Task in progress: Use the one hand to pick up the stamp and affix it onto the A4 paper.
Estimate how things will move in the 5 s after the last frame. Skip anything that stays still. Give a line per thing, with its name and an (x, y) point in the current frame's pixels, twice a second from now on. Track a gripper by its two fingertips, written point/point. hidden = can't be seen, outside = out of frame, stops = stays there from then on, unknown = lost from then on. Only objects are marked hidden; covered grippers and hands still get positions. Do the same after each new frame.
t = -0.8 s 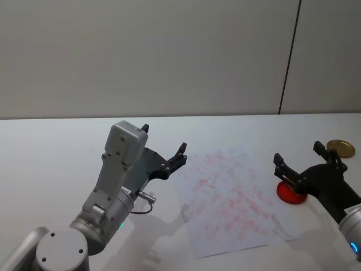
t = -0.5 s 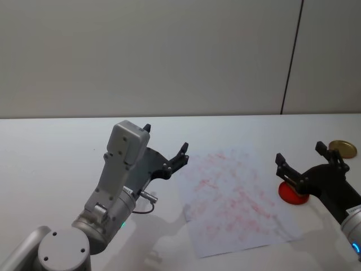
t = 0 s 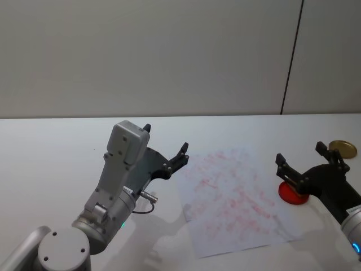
wooden stamp: (298, 183) (298, 183) (298, 183) (298, 183) (298, 183) (296, 183) (290, 177) (276, 183) (271, 197) (269, 210) (269, 211)
robot's right gripper: (277, 157)/(314, 145) (280, 167)/(315, 154) (287, 176)/(319, 164) (286, 183)/(317, 172) (285, 187)/(306, 179) (291, 186)/(299, 183) (288, 180)/(295, 177) (272, 187)/(279, 183) (266, 204)/(273, 200) (266, 215)/(272, 211) (265, 217)/(272, 213)

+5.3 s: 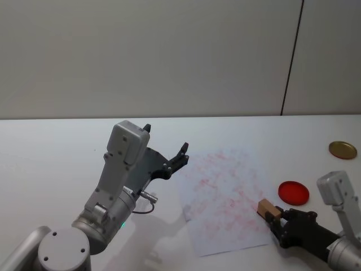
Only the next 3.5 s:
wooden stamp: (269, 211) (275, 187) (292, 165) (298, 169) (299, 174) (299, 180) (300, 184) (300, 184)
robot's right gripper: (266, 217)/(272, 213) (272, 192)/(279, 188) (289, 170)/(296, 166) (296, 172)/(303, 169) (294, 181)/(301, 177) (293, 187)/(301, 183) (285, 188)/(306, 178) (282, 173)/(313, 159)

